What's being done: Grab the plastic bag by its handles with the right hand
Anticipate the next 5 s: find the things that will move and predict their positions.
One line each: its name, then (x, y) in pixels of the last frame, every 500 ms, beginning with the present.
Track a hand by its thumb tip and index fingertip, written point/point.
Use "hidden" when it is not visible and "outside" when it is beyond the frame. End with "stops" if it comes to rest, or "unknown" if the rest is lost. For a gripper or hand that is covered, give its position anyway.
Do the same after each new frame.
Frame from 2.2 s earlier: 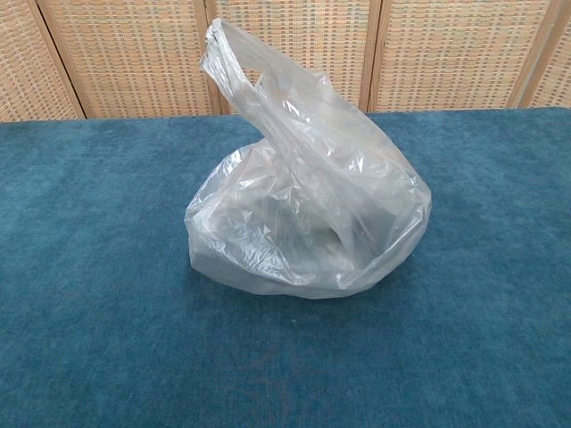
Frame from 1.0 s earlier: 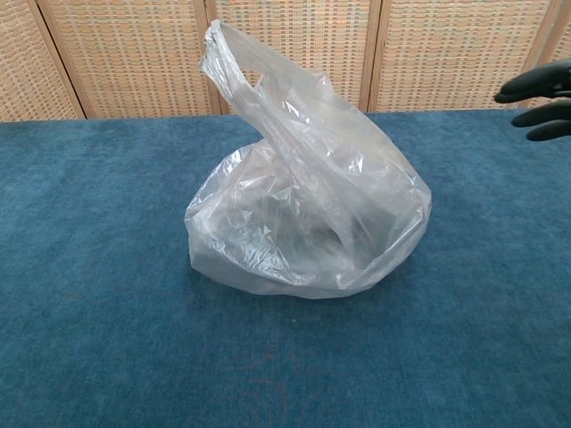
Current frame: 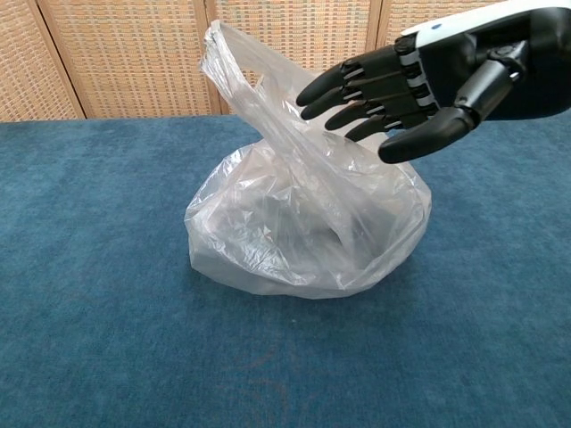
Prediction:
right robot hand: (381, 153)/(297, 101) (297, 93)/(243, 78) (275, 74)/(230, 71) (252, 82)/(211, 79) (210, 29)/(183, 48) (221, 11)/(191, 59) (212, 42)/(190, 86) (191, 21)/(176, 66) (219, 83)/(198, 103) (202, 96)/(196, 116) (190, 62)/(202, 85)

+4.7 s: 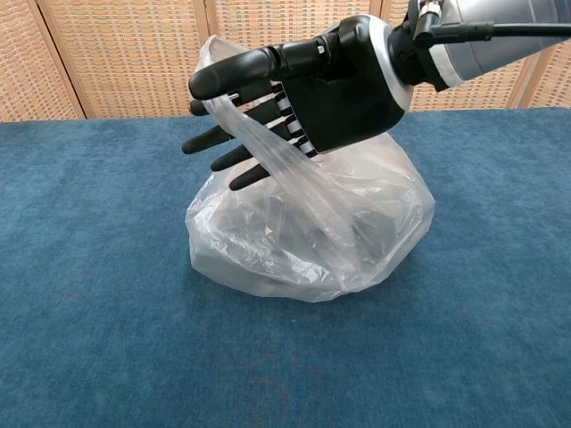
translucent plastic bag: (309, 202) (310, 198) (313, 197) (315, 195) (317, 193) (319, 191) (320, 189) (321, 187) (321, 187) (318, 180) (308, 169)
right robot hand: (191, 86)/(191, 108) (189, 46)/(210, 70) (208, 30)/(236, 54) (223, 11)/(253, 40) (244, 0)/(269, 26) (259, 0)/(284, 11) (270, 0)/(296, 2) (279, 0)/(305, 0) (282, 0)/(308, 0) (276, 0)/(302, 0) (268, 0)/(294, 7)
left robot hand: outside outside outside outside outside (156, 81)/(206, 5) (199, 99)/(252, 36) (247, 121)/(293, 81) (255, 126)/(271, 105) (223, 97)/(232, 78) (179, 55)/(189, 32)

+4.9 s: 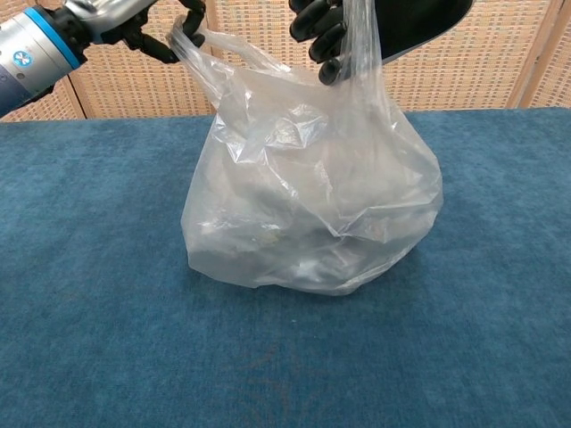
translucent plastic bag: (308, 169) (307, 168) (306, 165) (304, 159) (304, 152) stops
right robot hand: (268, 0)/(294, 5) (270, 0)/(296, 12) (274, 0)/(300, 11) (276, 0)/(301, 3) (274, 0)/(284, 0) (263, 0)/(254, 0) (257, 0)/(252, 0) (251, 0)/(244, 0) (244, 0)/(237, 0) (236, 0)/(229, 0) (227, 0)/(219, 0)
left robot hand: (177, 59)/(186, 34) (188, 39)/(200, 24) (200, 12)/(212, 8) (206, 0)/(218, 0) (212, 0)/(224, 0) (225, 0)/(236, 0) (234, 0)/(245, 0) (236, 0)/(247, 0) (239, 0)/(251, 0) (243, 0)/(255, 0) (245, 0)/(256, 0)

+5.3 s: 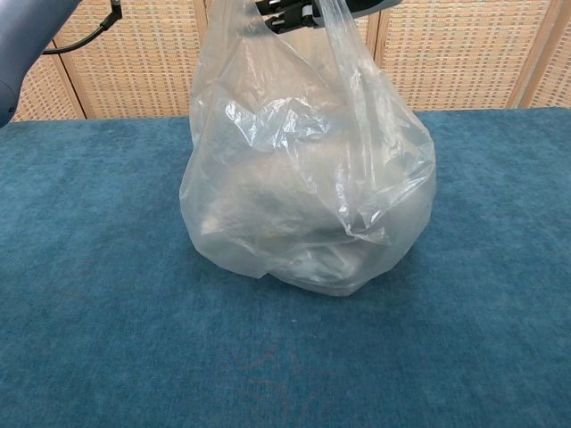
right robot hand: (221, 0)/(212, 0) (210, 0)/(201, 0) (199, 0)/(191, 0) (196, 0)/(193, 0) (200, 0)/(200, 0) (206, 0)/(205, 0) (207, 0)/(205, 0) (202, 0)/(202, 0) (194, 0)/(194, 0) (194, 0)/(197, 0) (197, 0)/(199, 0)
left robot hand: (245, 0)/(257, 0) (248, 0)/(260, 0) (251, 0)/(263, 0) (251, 0)/(262, 0) (246, 0)/(258, 0) (239, 0)/(251, 0) (230, 0)/(242, 0) (234, 0)/(245, 0) (238, 0)/(250, 0) stops

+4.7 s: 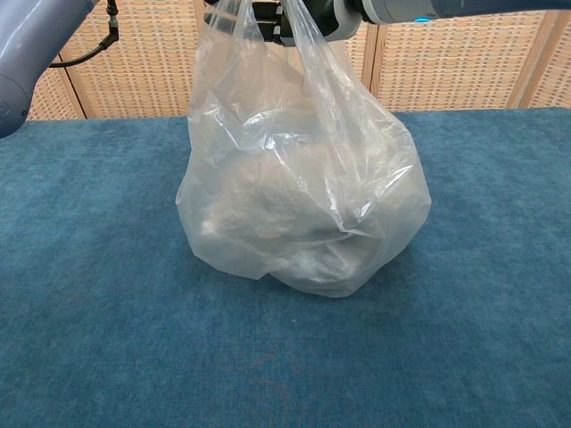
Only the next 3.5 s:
translucent plastic bag: (296, 153) (297, 154) (300, 153) (304, 153) (308, 154) (313, 156) (323, 158) (327, 155)
right robot hand: (196, 0)/(198, 0) (198, 0)/(200, 0) (205, 0)/(210, 0) (217, 0)/(224, 0) (230, 0)/(243, 0) (250, 0)/(268, 0) (278, 0)/(302, 0) (290, 0)/(310, 0)

